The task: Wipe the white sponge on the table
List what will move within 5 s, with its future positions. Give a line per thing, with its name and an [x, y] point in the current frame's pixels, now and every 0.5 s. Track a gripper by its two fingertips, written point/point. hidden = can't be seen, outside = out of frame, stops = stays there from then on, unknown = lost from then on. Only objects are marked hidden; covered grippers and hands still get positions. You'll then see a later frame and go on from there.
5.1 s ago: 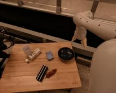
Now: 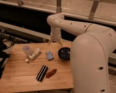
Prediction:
robot's right gripper: [49, 46]/[62, 47] [47, 47]/[59, 48] [47, 48]/[59, 49] [48, 49]/[60, 51] [47, 49]/[59, 51] [45, 49]/[57, 50] [41, 47]/[53, 47] [43, 48]/[54, 49] [42, 49]/[53, 49] [42, 49]/[53, 50] [40, 50]/[51, 50]

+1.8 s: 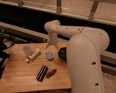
robot's right gripper: [47, 50]/[59, 51] [45, 49]/[57, 51] [43, 47]/[55, 48] [42, 47]/[53, 48] [41, 48]/[53, 49] [41, 49]/[52, 50] [41, 49]/[52, 50] [41, 50]/[52, 51] [40, 51]/[51, 52] [41, 53]/[52, 54] [43, 54]/[54, 55]

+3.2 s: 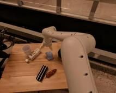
blue-gray sponge: [50, 56] [49, 56] [49, 56] [49, 57] [49, 57] [49, 57] [48, 57] [48, 58] [48, 58] stops
robot's right gripper: [40, 50]/[51, 50] [41, 51]/[52, 52] [41, 51]/[52, 52] [42, 54]/[53, 54] [44, 55]/[55, 56] [44, 57]/[54, 58] [47, 57]/[52, 57] [49, 57]/[50, 57] [47, 57]/[49, 57] [47, 58]/[48, 58] [47, 58]/[49, 58]

